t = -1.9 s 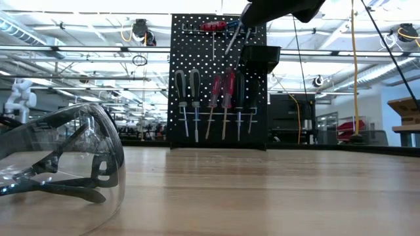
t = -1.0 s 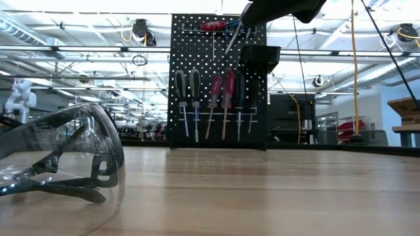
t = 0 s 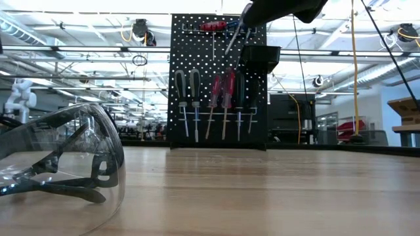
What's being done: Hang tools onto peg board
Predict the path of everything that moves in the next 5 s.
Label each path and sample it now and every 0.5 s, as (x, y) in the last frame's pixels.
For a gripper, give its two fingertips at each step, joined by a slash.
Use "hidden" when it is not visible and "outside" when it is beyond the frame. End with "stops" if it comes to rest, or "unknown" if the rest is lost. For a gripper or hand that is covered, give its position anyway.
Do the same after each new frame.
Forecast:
red T-handle hex key: hidden hidden hidden hidden hidden hidden hidden hidden (47, 30) (88, 12) hidden
robot's left gripper: outside outside outside outside outside outside outside outside outside (84, 14)/(84, 14) outside
robot's right gripper: outside/(246, 22) outside/(247, 22) outside/(247, 22) outside/(247, 22) outside/(241, 15) outside/(241, 15) outside/(242, 15) outside/(241, 15) outside/(246, 11) (224, 33)/(223, 46) (170, 0)/(172, 17)

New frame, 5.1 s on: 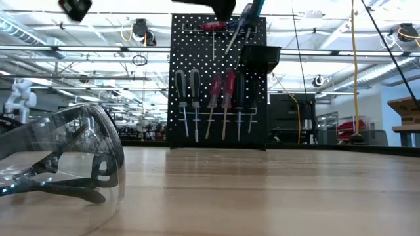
robot's left gripper: outside outside outside outside outside outside outside (142, 7)/outside (138, 26)/(135, 18) stops
robot's right gripper: outside outside outside outside outside outside/(153, 1) (155, 3)/(155, 3) (175, 20)/(175, 20) (193, 18)/(193, 18) (205, 31)/(205, 31) (200, 34)/(200, 34)

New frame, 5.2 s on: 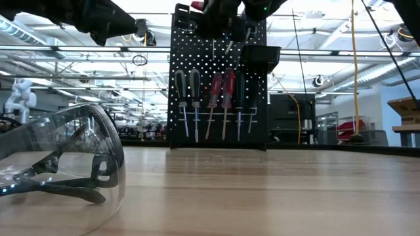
red T-handle hex key: (201, 13) (203, 17) (200, 22) (197, 29) (198, 30) (200, 31) stops
robot's left gripper: (138, 29)/(135, 23) (138, 29)/(135, 22) (138, 29)/(135, 22) (138, 29)/(135, 22) (137, 30)/(134, 23) (137, 30)/(134, 23) (137, 29)/(133, 22) (134, 31)/(130, 23) (91, 23)/(76, 6) (44, 14)/outside (32, 130)/outside
robot's right gripper: (202, 36)/(202, 36) (203, 39)/(203, 39) (201, 44)/(201, 44) (200, 53)/(200, 53) (200, 55)/(201, 55) (200, 57)/(210, 54) (196, 54)/(214, 46) (184, 44)/(203, 33) outside outside outside/(211, 29)

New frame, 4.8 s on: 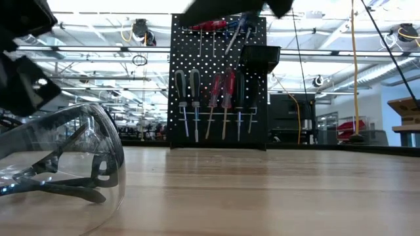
clear safety glasses: (60, 167) (60, 167) (60, 164) (59, 161) (64, 144) (91, 69) (118, 12) (145, 23) (163, 16) (167, 24) (170, 20)
robot's left gripper: (25, 106)/outside (62, 142)/(34, 135) (70, 170)/(44, 168) (80, 165)/(59, 163) (71, 164)/(67, 164) (96, 93)/(92, 93) outside (144, 3)/(143, 5) outside (182, 9)/(182, 11) (184, 5)/(183, 7)
robot's right gripper: outside/(175, 24) outside/(226, 24) outside/(226, 27) outside/(224, 28) outside/(224, 28) outside/(225, 28) outside/(232, 14) outside/(244, 7) (251, 28)/(272, 26) (266, 57)/(285, 49) (254, 63)/(271, 54)

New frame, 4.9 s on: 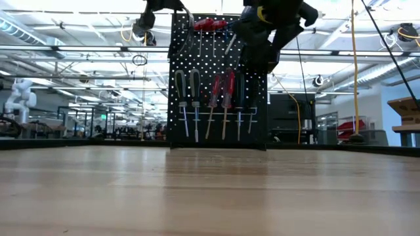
clear safety glasses: (168, 24) (180, 6) (168, 10) (153, 16) (155, 15) (157, 14) (159, 15) (162, 17) (164, 16) stops
robot's left gripper: (183, 8)/(182, 10) outside outside outside outside outside outside outside outside outside outside
robot's right gripper: (255, 61)/(273, 53) (249, 43)/(264, 35) (205, 30)/(217, 28) (171, 8)/(179, 15) outside outside/(178, 6) outside/(176, 8) outside/(184, 11) (164, 0)/(180, 14) (164, 6)/(178, 16) (167, 9)/(176, 16)

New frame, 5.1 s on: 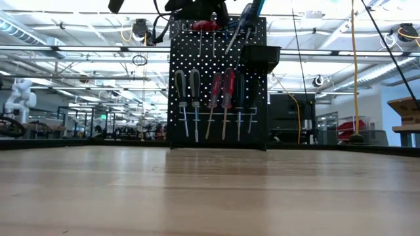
clear safety glasses: (167, 17) (165, 20) (162, 23) (164, 27) (160, 29) (156, 27) (157, 24) (160, 29) stops
robot's left gripper: outside outside outside/(159, 3) outside outside (147, 12)/(150, 10) (146, 6)/(151, 4) (126, 7)/(130, 4) (135, 16)/(138, 17) (149, 26)/(149, 26) (161, 26)/(161, 26)
robot's right gripper: (167, 10)/(176, 16) (169, 11)/(175, 15) (172, 13)/(176, 17) (178, 20)/(183, 23) (173, 17)/(178, 21) (171, 20)/(175, 24) (171, 17)/(175, 20) (173, 21)/(178, 25) stops

